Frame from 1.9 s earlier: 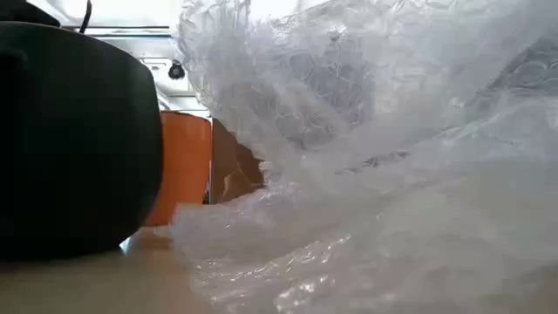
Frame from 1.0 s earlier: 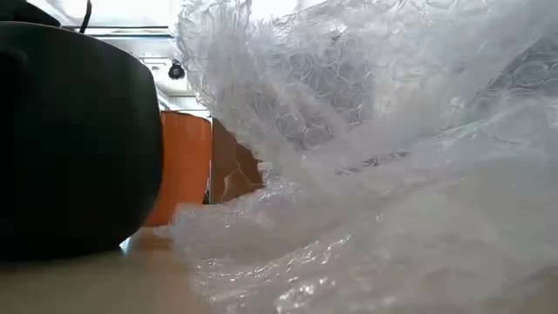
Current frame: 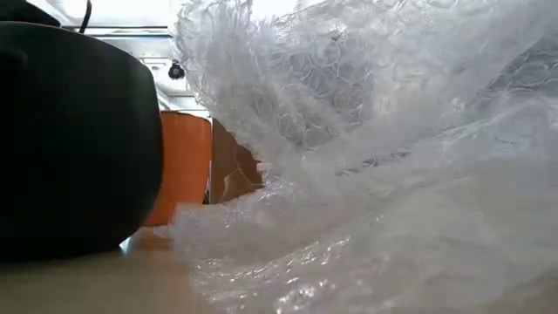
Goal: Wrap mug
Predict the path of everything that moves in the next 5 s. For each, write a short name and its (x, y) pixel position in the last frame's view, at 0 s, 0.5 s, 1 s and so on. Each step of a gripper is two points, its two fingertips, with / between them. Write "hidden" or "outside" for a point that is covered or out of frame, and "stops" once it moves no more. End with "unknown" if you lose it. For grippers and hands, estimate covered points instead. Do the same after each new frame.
bubble wrap sheet: (392, 222) (392, 222) (395, 220) (398, 215) (401, 212) stops
bubble wrap sheet: (384, 96) (384, 96) (391, 109) (404, 131) (414, 148) (415, 152) (416, 168) (411, 129) (411, 109) (373, 110) (350, 115)
left gripper: (109, 74)/(105, 76) (144, 55)/(139, 58) (174, 48)/(170, 52) (201, 49)/(197, 54) (228, 60)/(224, 65) (240, 67)/(235, 72) (238, 66)/(234, 72) (239, 65)/(235, 71) (245, 55)/(240, 61) (248, 47)/(244, 53) (249, 44)/(245, 50)
right gripper: (327, 131)/(314, 126) (327, 131)/(314, 126) (347, 126)/(333, 122) (380, 119)/(364, 115) (405, 94)/(392, 91) (407, 95)/(386, 81) (378, 154)/(359, 149) (366, 72)/(357, 68) outside outside outside

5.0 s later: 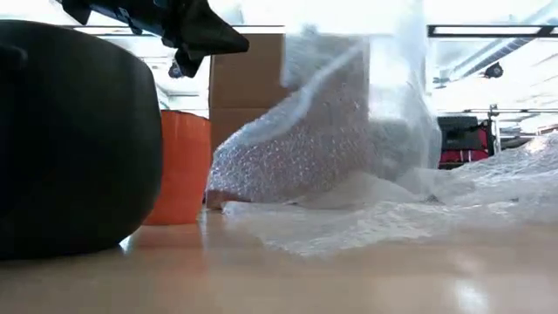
bubble wrap sheet: (401, 208) (401, 208) (401, 208) (401, 208) (401, 208) (401, 208) (400, 209) (397, 211) (396, 212) (394, 213) (384, 219)
bubble wrap sheet: (350, 115) (405, 113) (390, 112) (390, 112) (390, 112) (405, 113) (434, 117) (458, 128) (471, 144) (484, 159) (484, 160)
left gripper: (249, 44)/(245, 50) (249, 44)/(245, 50) (249, 40)/(245, 51) (272, 52)/(267, 63) (294, 63)/(289, 75) (322, 83)/(315, 96) (341, 136)/(331, 148) (341, 196)/(328, 202) (340, 205)/(329, 209) (339, 214)/(330, 216) (310, 145)/(301, 156)
right gripper: outside outside outside outside outside outside outside (445, 66)/(438, 64) (475, 108)/(466, 105) (505, 150)/(495, 146) (524, 121)/(496, 131)

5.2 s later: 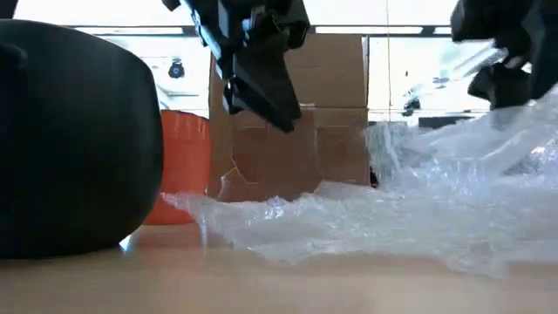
orange and white mug: (169, 167) (169, 167) (169, 167) (168, 167) (163, 167) (162, 167) (156, 167) (149, 167) stops
bubble wrap sheet: (379, 222) (379, 222) (377, 222) (370, 216) (368, 211) (367, 213) (364, 194) (375, 204) (371, 201) (362, 176) (366, 201)
bubble wrap sheet: (484, 160) (484, 160) (493, 157) (549, 26) hidden hidden hidden hidden hidden hidden hidden
left gripper: (298, 116)/(289, 131) (346, 170)/(336, 181) (336, 210)/(325, 215) (317, 197)/(307, 202) (315, 162)/(307, 169) (325, 145)/(317, 155) (258, 188)/(249, 190) (269, 184)/(263, 186) (332, 170)/(325, 177) (266, 159)/(258, 163) (263, 116)/(255, 123)
right gripper: (532, 109)/(497, 125) (418, 109)/(407, 106) (452, 147)/(444, 144) (520, 24)/(507, 21) outside outside outside outside outside outside (536, 130)/(525, 132)

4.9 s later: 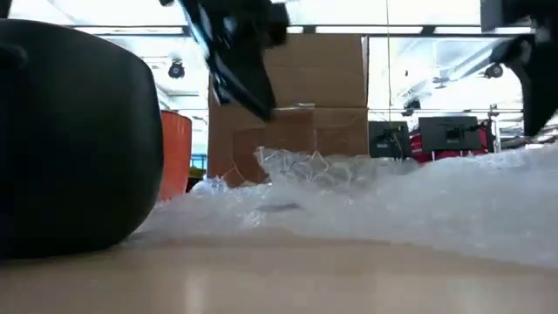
orange and white mug: (149, 167) (149, 167) (149, 167) (165, 92) (146, 70) (156, 65) (243, 64) (303, 87) (347, 126) (373, 150) (373, 150)
bubble wrap sheet: (366, 201) (366, 202) (366, 204) (366, 204) (353, 195) (357, 202) (357, 207) (357, 211) stops
left gripper: (274, 113)/(267, 120) (221, 129)/(208, 132) (167, 144)/(149, 144) (166, 68)/(146, 68) (143, 47)/(127, 49) (152, 43)/(136, 44) (233, 33)/(215, 41) (299, 52)/(280, 59) (356, 89)/(335, 93) (376, 94)/(349, 103) (304, 99)/(295, 107)
right gripper: (536, 133)/(527, 134) (534, 121)/(514, 124) (532, 110)/(500, 114) (499, 130)/(466, 133) (384, 199)/(368, 195) (316, 148)/(306, 142) outside outside outside outside outside

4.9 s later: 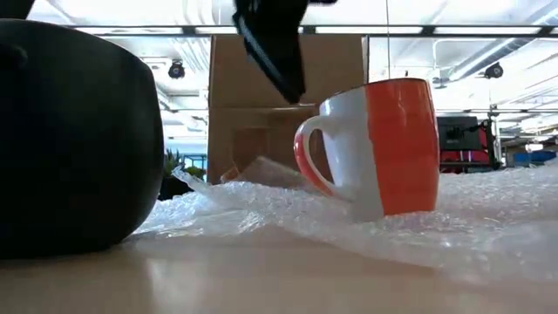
orange and white mug: (373, 150) (374, 149) (399, 149) (396, 147) (394, 149) (392, 145) (389, 145) (389, 145) (392, 145) stops
bubble wrap sheet: (357, 215) (359, 213) (373, 170) (371, 167) (366, 162) (366, 164) (366, 164) (364, 164) (361, 167) stops
left gripper: (303, 95)/(294, 103) (308, 115)/(298, 123) (337, 115)/(325, 124) (331, 115)/(321, 121) (342, 65)/(325, 76) (361, 75)/(347, 85) (354, 85)/(344, 91) (359, 85)/(348, 91) (331, 57)/(322, 67) (316, 79)/(264, 84) (347, 88)/(297, 101)
right gripper: outside outside outside (412, 72)/(401, 67) (427, 74)/(416, 68) (391, 72)/(382, 68) (418, 59)/(408, 55) (487, 26)/(477, 24) (438, 72)/(426, 68) (418, 91)/(406, 85) (411, 69)/(399, 63)

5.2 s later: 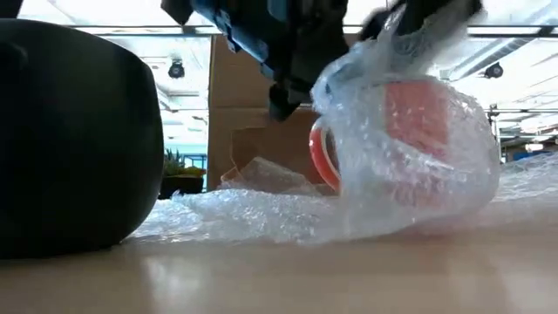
bubble wrap sheet: (364, 172) (357, 179) (357, 176) (356, 176) (350, 170) (334, 155) (329, 144) (333, 148) (356, 172) stops
left gripper: (370, 79)/(340, 100) (361, 84)/(336, 101) (246, 106)/(239, 112) (208, 179)/(196, 182) (210, 172)/(196, 174) (265, 73)/(256, 76) (293, 43)/(284, 48) (274, 46)/(265, 55) (244, 115)/(236, 125) (168, 177)/(150, 176) (148, 205)/(122, 201)
right gripper: (406, 54)/(394, 48) (407, 86)/(391, 80) (416, 98)/(401, 92) (413, 98)/(399, 93) (410, 99)/(397, 93) stops

